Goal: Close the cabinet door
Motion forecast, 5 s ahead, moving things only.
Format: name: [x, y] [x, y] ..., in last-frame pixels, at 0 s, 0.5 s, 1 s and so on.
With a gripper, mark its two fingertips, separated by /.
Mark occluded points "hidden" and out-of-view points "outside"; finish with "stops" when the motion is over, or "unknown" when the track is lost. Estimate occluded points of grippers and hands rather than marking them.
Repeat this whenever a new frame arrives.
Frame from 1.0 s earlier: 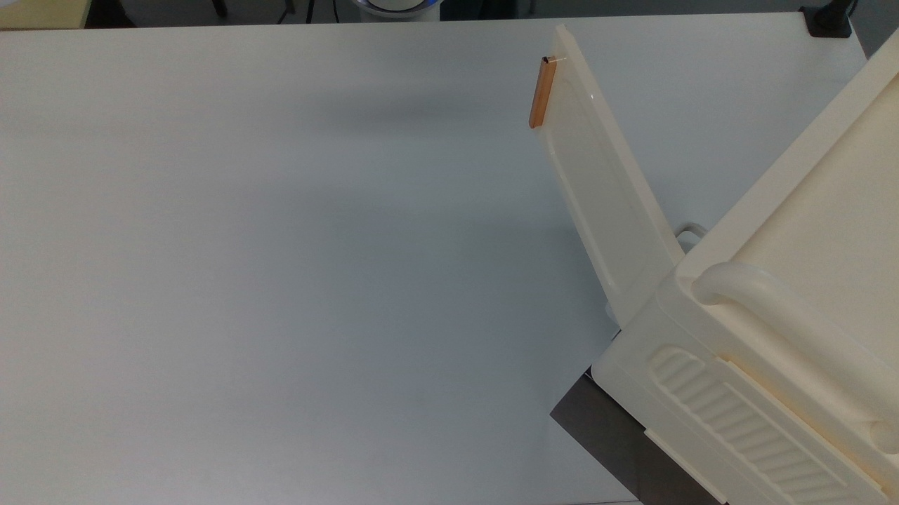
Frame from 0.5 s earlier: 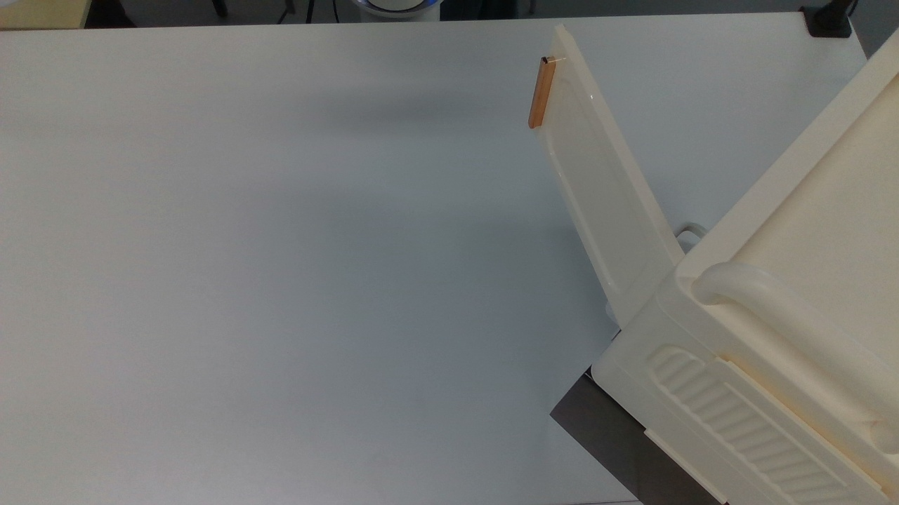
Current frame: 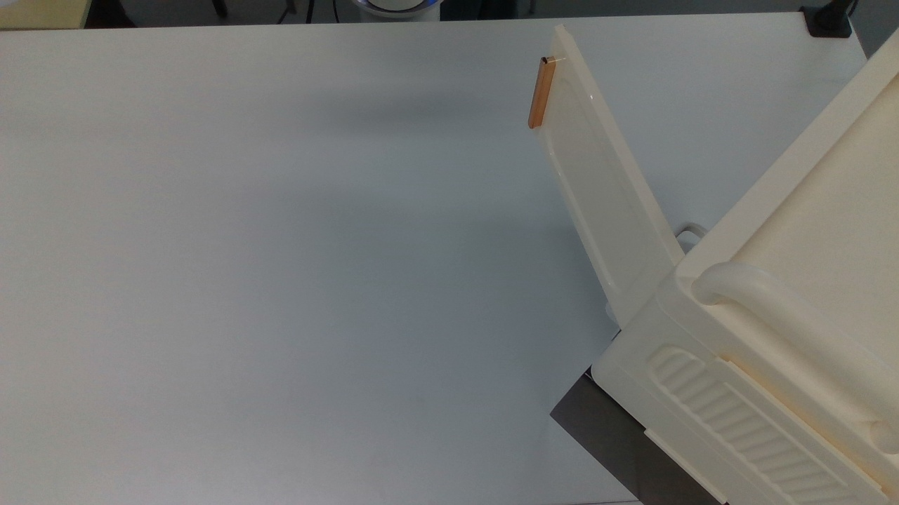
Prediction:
cream cabinet door with copper handle: [601, 182] [601, 182] [601, 182] [601, 182] [601, 182] [601, 182] [609, 180] [645, 177] [681, 182] [694, 187] [712, 196]
gripper: outside/[293, 10] outside/[296, 10] [252, 9]/[283, 15] [300, 25]/[300, 25] [366, 75]/[367, 75] [463, 120]/[464, 120] [527, 129]/[528, 129] [585, 131]/[585, 131] [643, 139]/[644, 139] [666, 165]/[667, 165] [692, 183]/[693, 183]

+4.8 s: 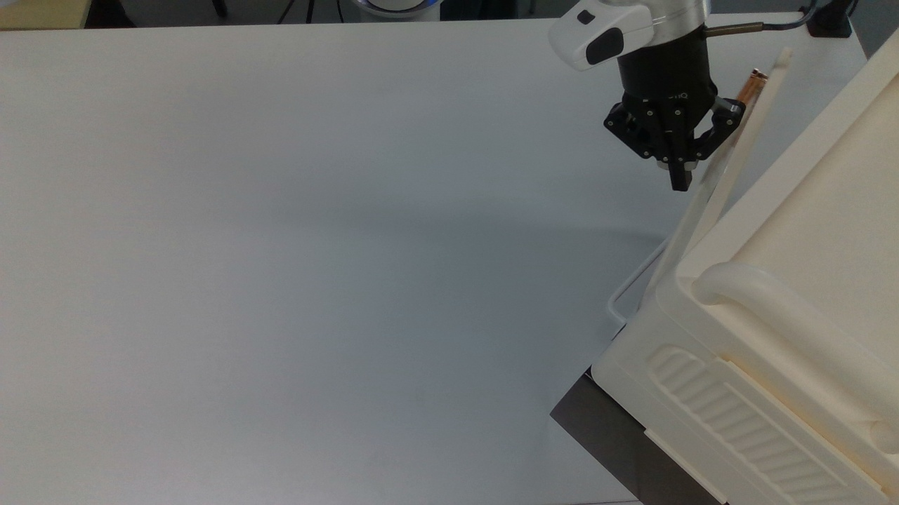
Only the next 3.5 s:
cream cabinet door with copper handle: [708, 194] [722, 201] [734, 208] stops
gripper: [682, 186]/[683, 186] [707, 193]/[708, 193] [727, 203]/[730, 203] [740, 204]/[742, 204] [734, 205]/[737, 205] [630, 162]/[633, 163] [451, 89]/[476, 90] [315, 55]/[391, 68]

